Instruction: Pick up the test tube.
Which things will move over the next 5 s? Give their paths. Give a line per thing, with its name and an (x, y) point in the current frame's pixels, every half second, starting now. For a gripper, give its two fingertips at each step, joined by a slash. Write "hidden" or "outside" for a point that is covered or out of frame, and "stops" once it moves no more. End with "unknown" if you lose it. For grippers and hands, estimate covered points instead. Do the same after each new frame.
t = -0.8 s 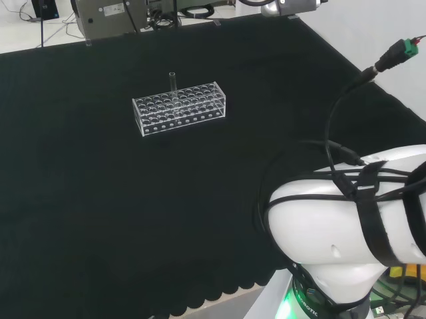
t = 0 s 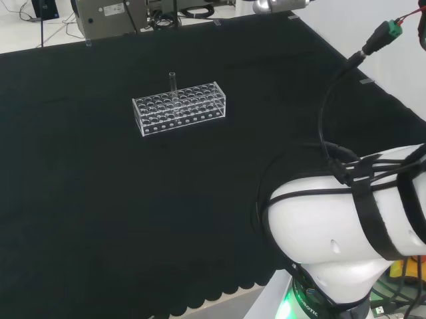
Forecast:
robot gripper: outside outside (180, 18)/(188, 16) (177, 18)/(186, 16) (171, 31)/(180, 31) (167, 50)/(177, 51) (165, 68)/(175, 68) (165, 82)/(175, 81) stops

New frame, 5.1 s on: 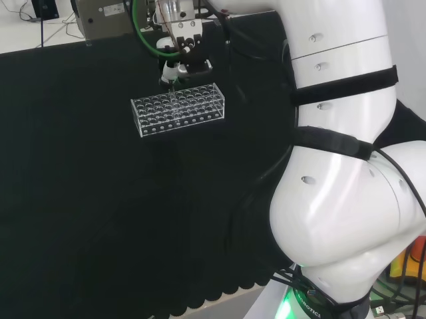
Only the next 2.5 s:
clear test tube: (172, 95) (170, 95) (170, 93) (170, 88) (170, 78) (169, 63)
robot gripper: (164, 86)/(177, 84) (162, 83)/(174, 81) (162, 80)/(173, 78) (163, 74)/(174, 72) (163, 62)/(174, 60) (162, 46)/(172, 45)

